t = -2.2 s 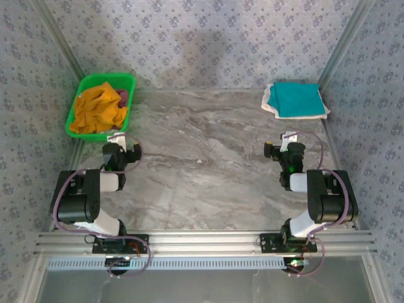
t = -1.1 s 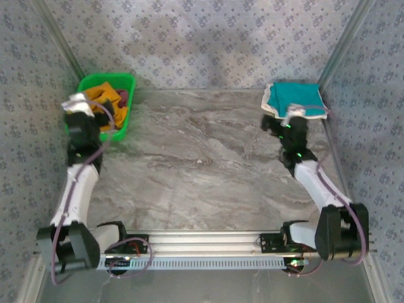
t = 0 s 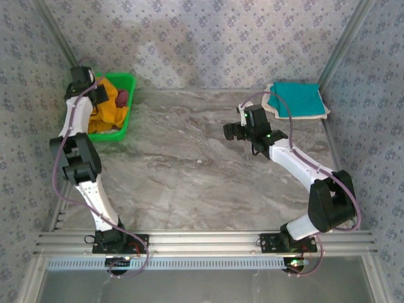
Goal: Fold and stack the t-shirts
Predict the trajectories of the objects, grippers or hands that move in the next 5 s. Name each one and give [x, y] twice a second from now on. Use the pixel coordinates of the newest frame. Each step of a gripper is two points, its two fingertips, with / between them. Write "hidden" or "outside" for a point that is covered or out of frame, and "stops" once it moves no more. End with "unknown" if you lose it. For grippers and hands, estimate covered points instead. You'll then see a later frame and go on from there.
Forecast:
orange t-shirt: [103, 107] [131, 62] [166, 88] [201, 114] [230, 135] [230, 135] [230, 135] [216, 140] [198, 147] [202, 146] [207, 143]
robot's left gripper: [99, 96]/[99, 96] [128, 33]/[128, 33] [204, 65]/[212, 67] [197, 92]/[209, 95] [165, 138]/[181, 142] [193, 159]/[204, 161] [201, 159]/[207, 159] [185, 149]/[185, 149] [153, 134]/[153, 134] [138, 124]/[138, 124] [143, 129]/[143, 129]
robot's right gripper: [228, 127]/[250, 123] [234, 123]/[256, 120] [258, 117]/[281, 123] [238, 137]/[257, 136] [232, 141]/[251, 139] [220, 130]/[235, 128] [216, 126]/[224, 124] [229, 123]/[230, 123] [258, 108]/[259, 108] [287, 106]/[287, 106] [291, 128]/[299, 132]

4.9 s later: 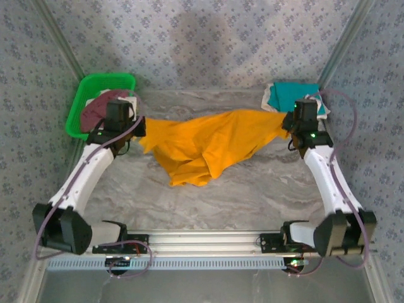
orange t-shirt: [208, 143] [206, 146] [205, 150] [204, 152] [204, 152] [199, 150] [202, 146] [212, 147] [221, 160] stops
robot's left gripper: [140, 122]/[140, 122] [145, 136]/[145, 136] [134, 142]/[146, 140] [153, 163]/[162, 161] [151, 157]/[151, 157] [132, 123]/[132, 123] [116, 115]/[116, 115] [137, 66]/[137, 66] [144, 79]/[156, 79] [180, 116]/[188, 116] [167, 125]/[175, 123]
robot's right gripper: [293, 118]/[297, 120] [226, 139]/[240, 137] [215, 169]/[228, 165] [222, 168]/[223, 168] [236, 152]/[237, 152] [266, 126]/[267, 126] [301, 118]/[302, 118] [290, 95]/[291, 95] [276, 105]/[293, 108] [267, 130]/[276, 132] [265, 140]/[271, 142]

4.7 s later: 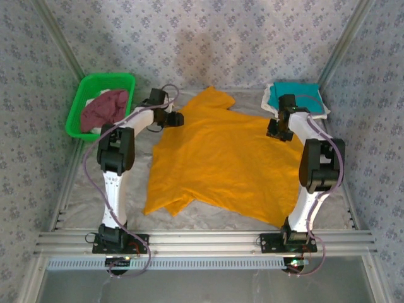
orange t-shirt: [223, 160] [218, 158] [211, 159] [211, 159] [210, 159] [205, 156] [206, 154] [206, 154] [204, 146] [202, 135] [202, 135]
robot's left gripper: [174, 123]/[182, 122] [163, 130]/[171, 127] [143, 138]/[151, 135] [162, 118]/[171, 117] [152, 126]/[160, 123] [146, 123]/[153, 120] [146, 113]/[153, 110] [155, 137]/[163, 134] [156, 140]/[163, 137] [153, 124]/[161, 121] [138, 163]/[150, 159]
robot's right gripper: [271, 135]/[277, 137] [257, 137]/[264, 139] [235, 131]/[243, 132] [259, 124]/[269, 127] [251, 122]/[260, 125] [240, 110]/[250, 114] [242, 104]/[253, 109] [235, 128]/[248, 130] [239, 138]/[251, 140] [237, 128]/[248, 131] [228, 137]/[243, 136]

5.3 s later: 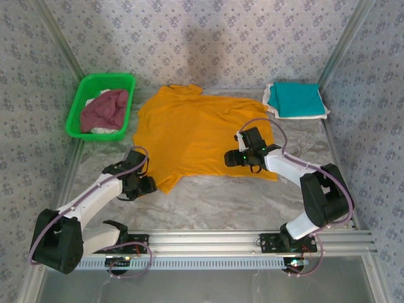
robot's left gripper: [140, 193]/[152, 189] [140, 196]/[149, 193] [144, 190]/[144, 190] [145, 172]/[145, 172] [142, 162]/[149, 158] [132, 176]/[139, 170] [141, 163]/[147, 159] [145, 166]/[148, 164] [145, 163]/[145, 163] [143, 169]/[148, 167] [146, 168]/[147, 168]
robot's right gripper: [228, 159]/[242, 157] [227, 154]/[242, 152] [231, 152]/[246, 150] [236, 148]/[252, 148] [244, 146]/[259, 149] [238, 146]/[253, 147] stops

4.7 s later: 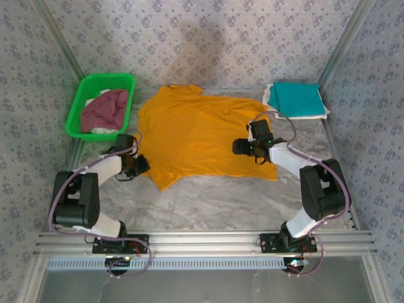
robot's left gripper: [145, 169]/[147, 168] [146, 167]/[146, 167] [145, 181]/[145, 181] [143, 189]/[143, 189] [143, 190]/[143, 190] [140, 188]/[140, 188] [132, 188]/[132, 188] [134, 167]/[134, 167] [136, 141]/[136, 141] [143, 126]/[143, 126] [144, 125]/[153, 123]
robot's right gripper: [236, 147]/[252, 148] [236, 147]/[252, 148] [242, 153]/[257, 156] [267, 168]/[281, 177] [267, 170]/[278, 178] [272, 175]/[272, 175] [276, 176]/[276, 176] [276, 173]/[276, 173] [277, 161]/[277, 161] [276, 148]/[277, 148] [265, 135]/[274, 139]

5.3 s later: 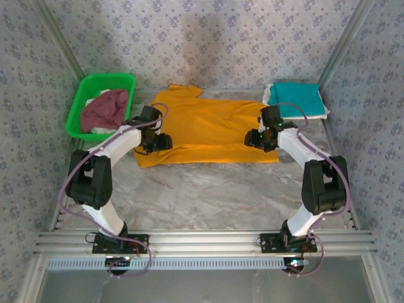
robot's left gripper: [158, 148]/[168, 146] [163, 153]/[163, 153] [167, 123]/[167, 123] [161, 121]/[171, 122] [142, 140]/[153, 136] [141, 133]/[152, 129] [149, 130]/[149, 130] [149, 122]/[149, 122] [151, 108]/[153, 108] [146, 111]/[155, 111] [135, 153]/[144, 150]
robot's right gripper: [248, 142]/[258, 145] [248, 142]/[258, 145] [248, 142]/[259, 144] [249, 142]/[259, 145] [252, 141]/[262, 144] [251, 141]/[261, 145] [252, 141]/[262, 144] [252, 141]/[263, 144] [255, 139]/[265, 143] [263, 139]/[272, 144] [255, 151]/[256, 151]

